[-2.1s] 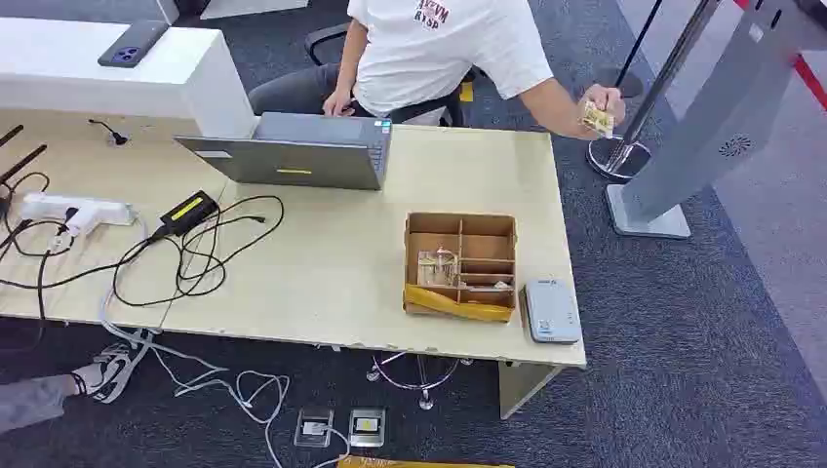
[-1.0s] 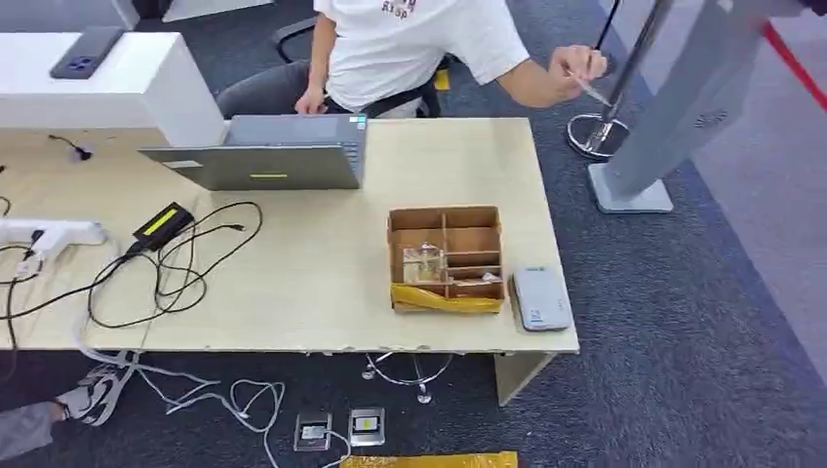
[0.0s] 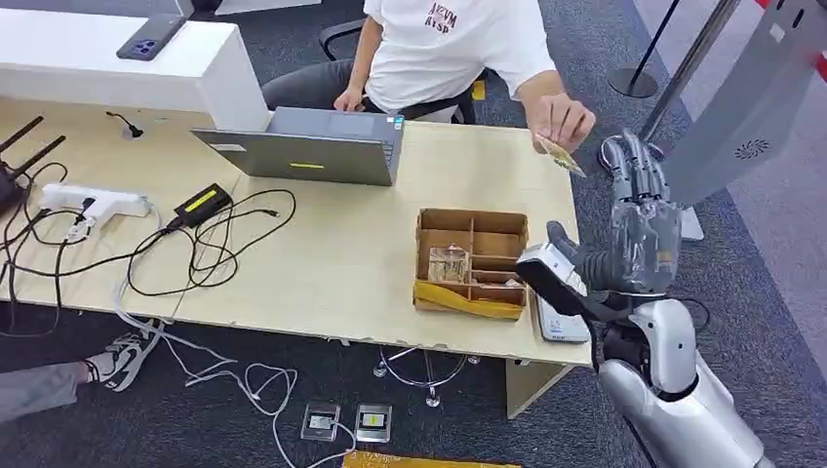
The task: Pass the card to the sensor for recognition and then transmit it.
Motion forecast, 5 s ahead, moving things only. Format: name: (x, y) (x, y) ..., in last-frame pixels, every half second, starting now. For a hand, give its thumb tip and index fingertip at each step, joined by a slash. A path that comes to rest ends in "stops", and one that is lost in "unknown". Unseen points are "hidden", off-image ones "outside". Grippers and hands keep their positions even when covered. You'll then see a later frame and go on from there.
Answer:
yellow printed card: (560, 155) (523, 215) (527, 216) (528, 228) (530, 241) (541, 256) (556, 272) (569, 287) (574, 299) (574, 308) (575, 299)
robot hand: (553, 225)/(609, 141) (514, 242)/(557, 142) (523, 224)/(535, 171) (527, 235)/(529, 199) (532, 247)/(522, 228) (545, 261)/(534, 246) (560, 275)/(550, 262) (573, 290)/(564, 277) (576, 305)/(566, 293) (576, 315)/(566, 303) (578, 306)/(567, 294)
human hand on the left: (360, 105)/(349, 112) (360, 105)/(349, 112) (359, 105)/(348, 112) (359, 104)/(346, 112) (358, 104)/(345, 111) (354, 103)/(341, 110) (348, 102)/(336, 109) stops
human hand on the right: (536, 140)/(544, 138) (503, 185)/(507, 193) (503, 198)/(508, 211) (454, 167)/(451, 170) (405, 135)/(394, 130) (394, 127)/(381, 121) (392, 124)/(379, 121) (390, 122)/(377, 120) (390, 122)/(376, 122) (388, 122)/(373, 122) (397, 125)/(385, 128)

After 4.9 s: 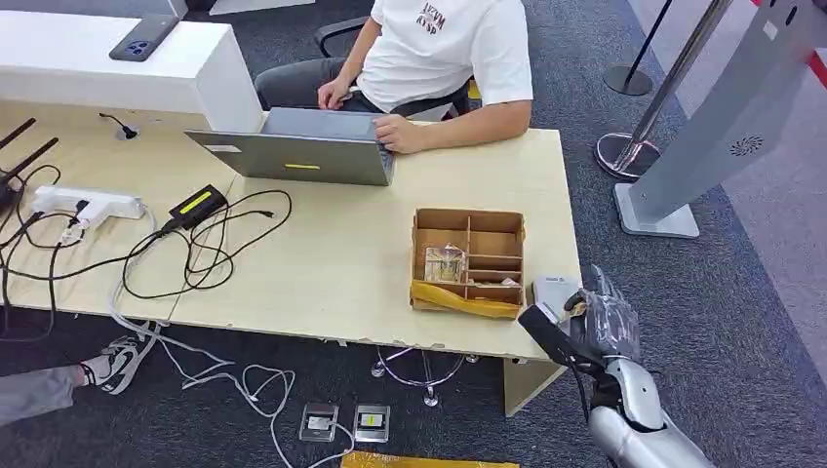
yellow printed card: (574, 310) (581, 255) (581, 199) (554, 151) (515, 157) (445, 182) (459, 182) stops
robot hand: (576, 317)/(566, 305) (583, 264)/(572, 248) (584, 209)/(573, 190) (561, 157)/(554, 136) (534, 171)/(544, 124) (526, 215)/(547, 124) (494, 263)/(500, 184) (466, 319)/(482, 235) (470, 319)/(477, 241) (476, 318)/(481, 244) (483, 317)/(492, 244)
human hand on the left: (344, 101)/(331, 110) (350, 94)/(340, 105) (355, 90)/(347, 101) (354, 92)/(347, 103) (353, 90)/(348, 102) (357, 90)/(353, 101) (379, 111)/(368, 119) (365, 111)/(355, 117) (363, 109)/(353, 117) stops
human hand on the right: (388, 122)/(372, 122) (435, 139)/(437, 155) (487, 153)/(499, 177) (541, 149)/(533, 163) (511, 152)/(502, 167) (447, 178)/(449, 190) (443, 181)/(444, 195) stops

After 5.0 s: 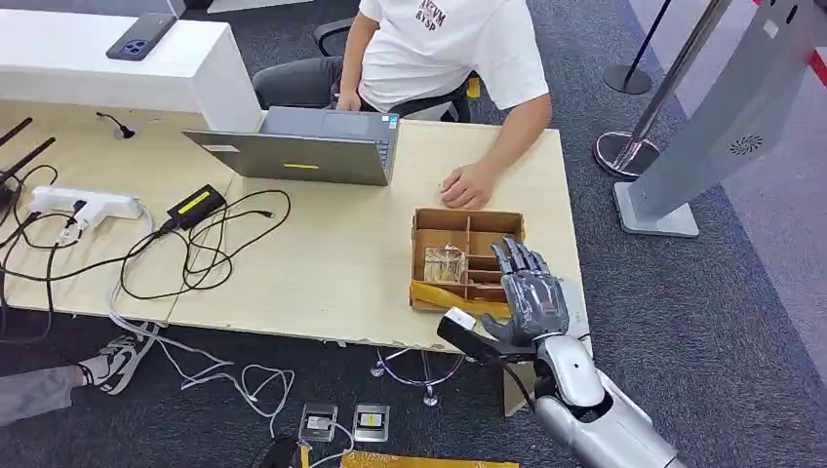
robot hand: (483, 317)/(492, 244) (503, 312)/(518, 239) (499, 312)/(513, 240) (495, 312)/(507, 241) (491, 312)/(502, 241) (487, 312)/(496, 242) (490, 313)/(500, 243) (499, 298)/(505, 259) (507, 283)/(509, 262) (505, 284)/(508, 262) (498, 288)/(507, 248)

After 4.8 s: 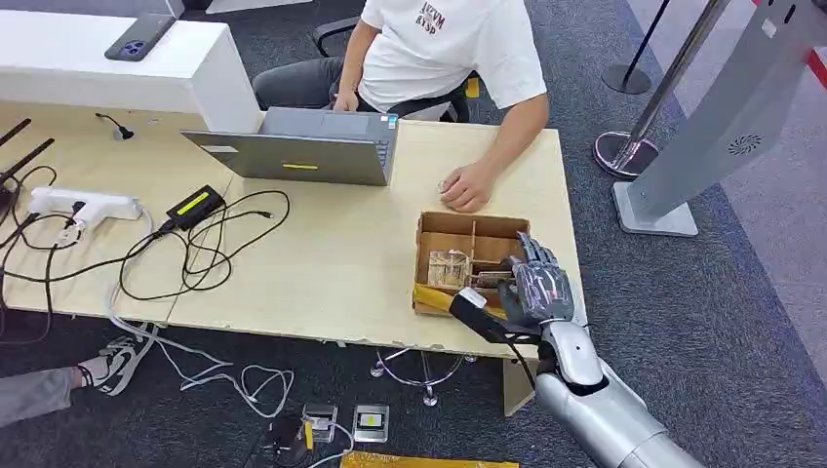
robot hand: (501, 286)/(504, 261) (492, 291)/(510, 228) (491, 293)/(507, 230) (499, 286)/(505, 247) (508, 279)/(503, 264) (506, 284)/(519, 235) (507, 285)/(533, 209) (486, 304)/(497, 228) (460, 331)/(454, 254) (466, 328)/(473, 254) (476, 321)/(489, 255)

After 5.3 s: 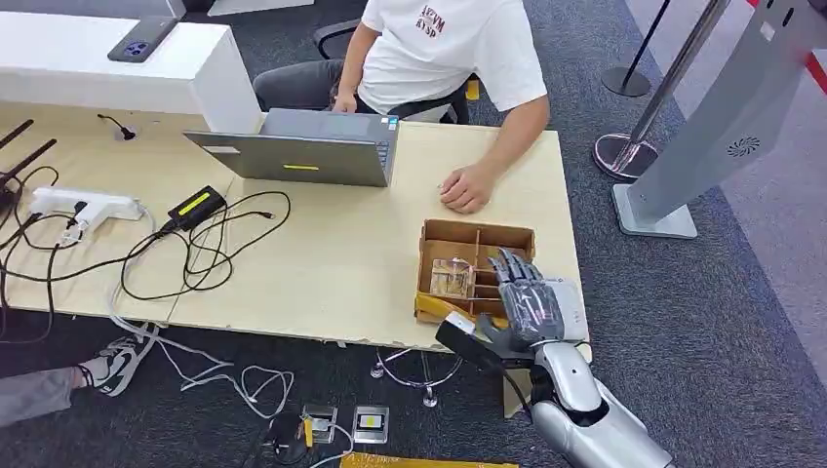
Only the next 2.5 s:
thin brownish card: hidden hidden (488, 293) (502, 236) (516, 179) (525, 145)
robot hand: (482, 317)/(491, 259) (488, 309)/(491, 272) (495, 301)/(491, 286) (509, 245)/(507, 227) (524, 189)/(523, 168) (532, 155)/(532, 133)
human hand on the right: (442, 189)/(442, 200) (442, 189)/(443, 200) (442, 189)/(443, 200) (468, 172)/(469, 187) (495, 156)/(494, 174) (510, 146)/(509, 165)

